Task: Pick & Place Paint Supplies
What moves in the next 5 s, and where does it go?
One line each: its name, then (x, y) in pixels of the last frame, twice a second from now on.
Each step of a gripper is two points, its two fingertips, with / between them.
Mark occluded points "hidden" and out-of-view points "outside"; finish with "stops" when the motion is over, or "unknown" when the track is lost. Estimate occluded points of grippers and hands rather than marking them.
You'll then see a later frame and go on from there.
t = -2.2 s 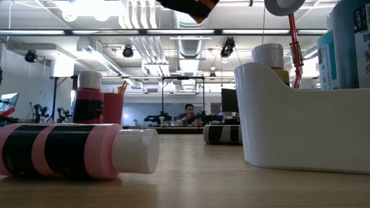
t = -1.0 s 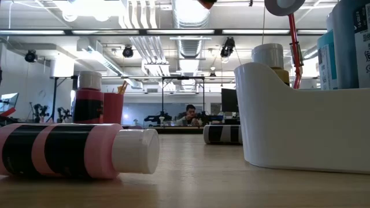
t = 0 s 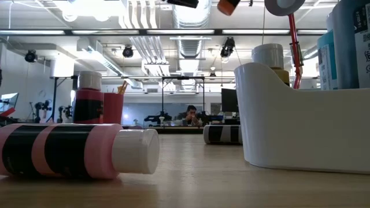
orange paint bottle: (230, 3) (257, 7) (283, 12) (292, 46) (301, 80) (306, 106) (307, 111) stops
robot's left gripper: (196, 6)/(197, 2) (175, 5)/outside (166, 7)/outside (165, 6)/outside (164, 10)/(167, 4) (164, 10)/(167, 4) (164, 10)/(167, 4) (164, 10)/(166, 5) (139, 40)/(136, 38) (114, 63)/(113, 60) (145, 77)/(140, 73)
robot's right gripper: outside outside outside (291, 19)/(289, 28) (294, 56)/(293, 61) (306, 85)/(303, 87) (309, 82)/(302, 87) (298, 38)/(289, 55) outside outside outside

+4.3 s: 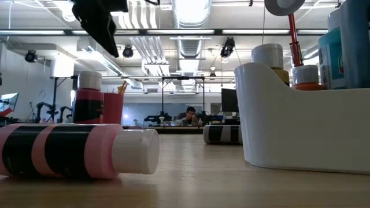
gray paint bottle: (228, 135) (228, 135) (228, 135) (228, 135) (228, 135) (228, 135) (220, 107) (199, 40) (193, 4) (205, 3) (210, 3)
robot's left gripper: (117, 56)/(113, 54) (129, 73)/(129, 69) (170, 92)/(161, 93) (199, 109)/(188, 109) (213, 121)/(203, 125) (220, 135)/(215, 140) (203, 123)/(201, 124) (196, 55)/(196, 50) (196, 8)/(195, 1) (214, 7)/(213, 1) (216, 2)/outside

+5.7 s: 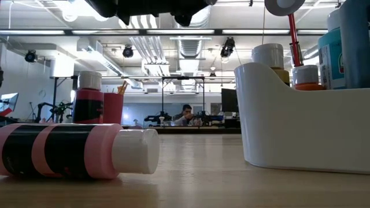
gray paint bottle: (211, 1) (211, 1) (211, 1) (211, 1) (212, 1) (223, 1) (253, 0) (278, 6) (288, 23) (294, 53) (295, 84)
robot's left gripper: outside outside outside outside outside (216, 6)/outside (182, 29)/(186, 19) (175, 22)/(179, 8) (172, 17)/(176, 1) stops
robot's right gripper: outside outside outside outside outside outside outside outside outside/(284, 5) (293, 28)/(288, 39) (292, 67)/(286, 73)

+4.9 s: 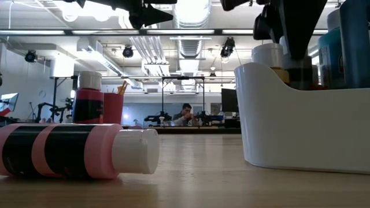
gray paint bottle: (295, 81) (293, 95) (291, 104) stops
robot's left gripper: (172, 18)/(176, 2) (172, 18)/(176, 2) (172, 18)/(176, 1) (172, 18)/(176, 0) (171, 22)/(175, 4) (140, 68)/(139, 56) (107, 92)/(94, 87) (109, 115)/(87, 115) (135, 117)/(105, 119) (140, 135)/(110, 139) (134, 136)/(121, 139)
robot's right gripper: (294, 59)/(288, 67) (287, 84)/(282, 88) (283, 85)/(278, 89) (287, 83)/(276, 90) (278, 35)/(270, 45) (256, 9)/(255, 15) (247, 18)/(246, 21) (244, 21)/(243, 24) (243, 21)/(243, 25) (244, 22)/(243, 25) (246, 27)/(246, 28)

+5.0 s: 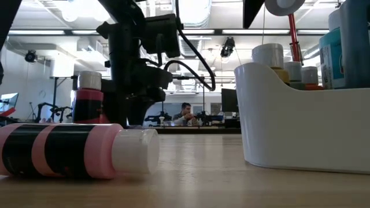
purple paint bottle: (126, 134) (131, 108) (175, 2) hidden hidden hidden hidden hidden hidden hidden hidden
robot's left gripper: (134, 136)/(121, 139) (143, 112)/(137, 112) outside outside outside outside outside outside outside outside outside
robot's right gripper: (246, 27)/(246, 28) (253, 24)/(252, 26) outside outside outside outside outside outside outside outside outside

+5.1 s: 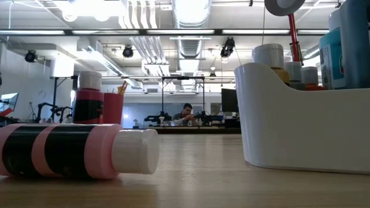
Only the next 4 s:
purple paint bottle: hidden hidden (270, 1) (291, 10) (310, 28) (325, 64) (326, 80) (324, 84) (325, 104)
robot's left gripper: outside outside outside outside outside outside (143, 0)/outside stops
robot's right gripper: outside outside outside outside outside/(313, 8) (329, 30)/(325, 39) (330, 44)/(325, 52) (327, 49)/(323, 58) (327, 49)/(321, 59)

